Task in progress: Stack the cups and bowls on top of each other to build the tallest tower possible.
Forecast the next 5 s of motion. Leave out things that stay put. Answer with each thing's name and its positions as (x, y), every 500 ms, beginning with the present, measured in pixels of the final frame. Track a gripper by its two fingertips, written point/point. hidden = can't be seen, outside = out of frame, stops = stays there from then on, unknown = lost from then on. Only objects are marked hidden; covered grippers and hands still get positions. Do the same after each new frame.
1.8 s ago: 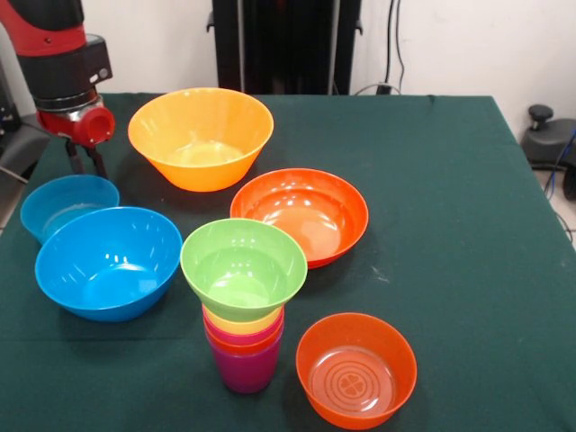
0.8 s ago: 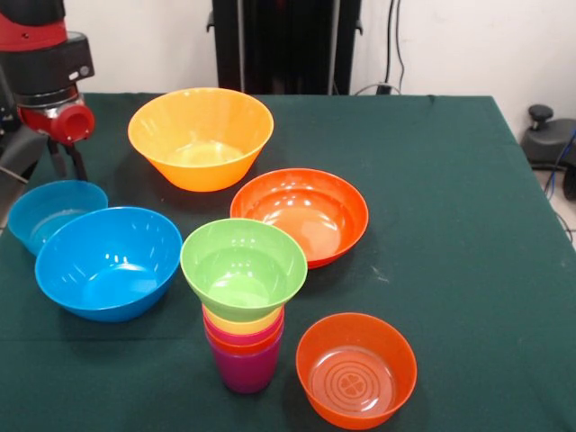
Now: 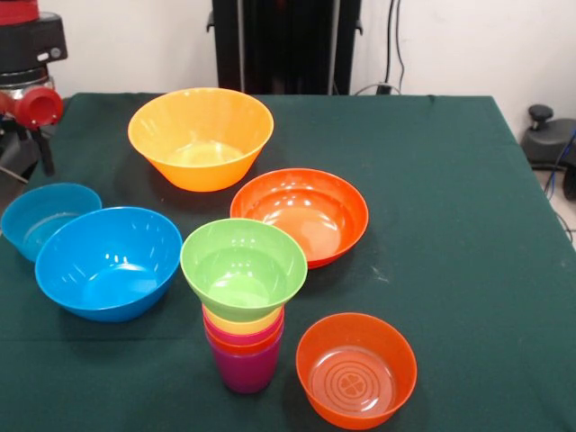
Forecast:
small translucent blue bowl: (52, 224) (52, 224) (52, 224) (52, 224) (54, 227) (63, 230) (70, 222) (55, 205) (31, 176) (14, 161) (5, 153)
large glossy blue bowl: (109, 264) (109, 264) (109, 264) (109, 264) (111, 267) (117, 277) stops
gripper: (49, 175)/(35, 166) (42, 174)/(28, 166) (44, 188)/(30, 179) (50, 205)/(36, 196) (61, 217)/(48, 208) (59, 215)/(59, 215) (58, 215)/(58, 215) (32, 191)/(32, 191) (7, 162)/(7, 162) outside outside

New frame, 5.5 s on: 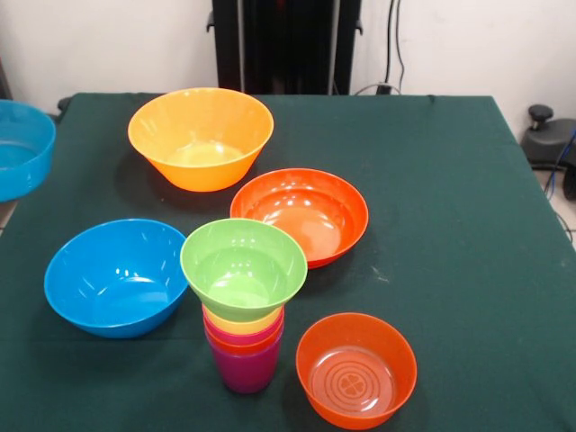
small translucent blue bowl: (3, 150) (10, 153) (36, 153) (49, 154) (62, 158) (124, 166) (164, 166) (171, 143) (182, 112) (193, 103) (187, 97)
gripper: outside outside outside (4, 140)/(4, 140) (19, 143)/(19, 143) (76, 153)/(76, 153) (114, 151)/(114, 151) (119, 127)/(119, 127) (128, 93)/(128, 93) (137, 85)/(137, 85) (130, 77)/(130, 77)

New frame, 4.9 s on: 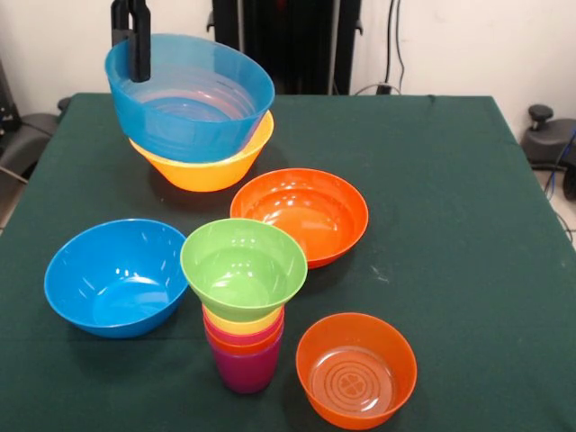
small translucent blue bowl: (189, 98) (181, 93) (231, 86) (330, 86) (324, 140) (349, 191) (390, 203) (395, 206) (388, 204) (402, 201) (414, 205)
gripper: (133, 80)/(133, 80) (125, 73)/(125, 73) (165, 66)/(165, 66) (264, 66)/(264, 66) (266, 117)/(266, 117) (283, 170)/(283, 170) (333, 185)/(333, 185) (344, 188)/(344, 188) (339, 186)/(339, 186) (357, 184)/(357, 184) (370, 188)/(370, 188)

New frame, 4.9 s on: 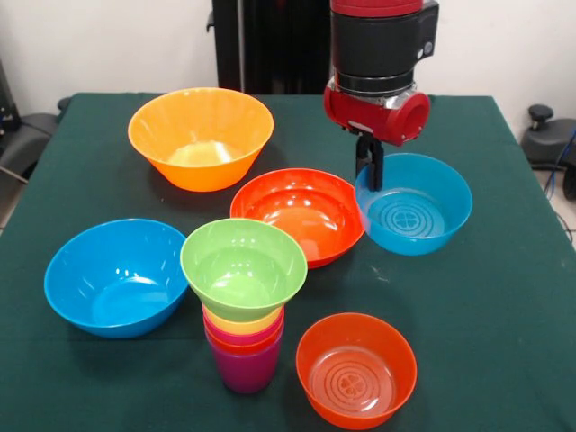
small translucent blue bowl: (413, 204) (416, 206) (428, 259) (433, 283) stops
gripper: (369, 188)/(369, 188) (371, 190)/(371, 190) (388, 197)/(361, 184) (388, 198)/(360, 186) (384, 210)/(354, 197) (373, 236)/(340, 223) (370, 254)/(337, 240) (370, 263)/(336, 249) (374, 279)/(339, 264) (386, 293)/(352, 279) (405, 308)/(371, 294)

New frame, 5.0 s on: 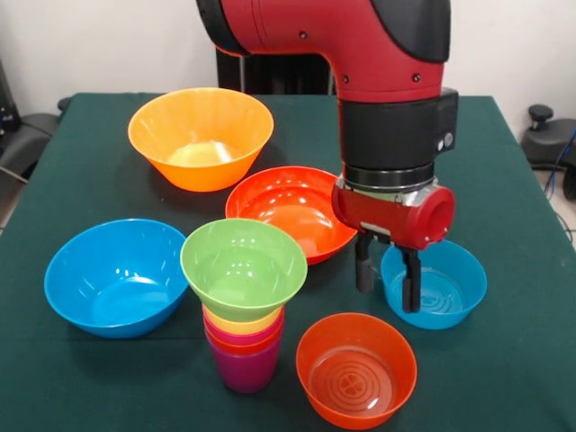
small translucent orange bowl: (356, 371) (356, 371) (358, 359) (365, 340) stops
gripper: (406, 309)/(372, 295) (396, 327)/(363, 313) (390, 335)/(359, 322) (403, 338)/(372, 326) (404, 340)/(373, 328) (412, 337)/(379, 325) (421, 319)/(385, 308) (432, 297)/(391, 287) (432, 296)/(392, 286) (429, 308)/(392, 297) (424, 325)/(390, 313)

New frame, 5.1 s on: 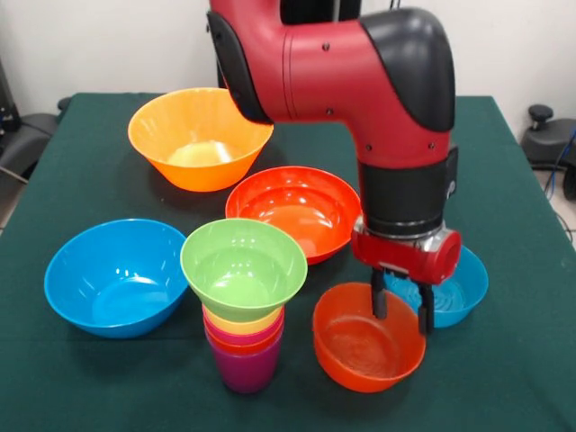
small translucent orange bowl: (369, 337) (373, 335) (370, 345) (353, 354) (349, 354) (348, 354) (343, 351) (334, 343) (332, 345) (324, 344) (318, 344)
light green bowl: (244, 269) (244, 269) (244, 269) (244, 269) (244, 269) (244, 269) (242, 269) (233, 267) (223, 269) (179, 273) (13, 394)
stack of colourful cups: (244, 338) (244, 338) (244, 338) (244, 338) (244, 338) (244, 338) (243, 338) (238, 336) (234, 335) (215, 330) (145, 366)
gripper: (421, 333)/(388, 320) (423, 365)/(389, 352) (423, 374)/(389, 361) (422, 361)/(387, 348) (428, 349)/(388, 336) (427, 350)/(390, 337) (396, 350)/(363, 336) (388, 353)/(356, 339) (390, 358)/(357, 344) (384, 360)/(367, 353) (372, 361)/(369, 360)

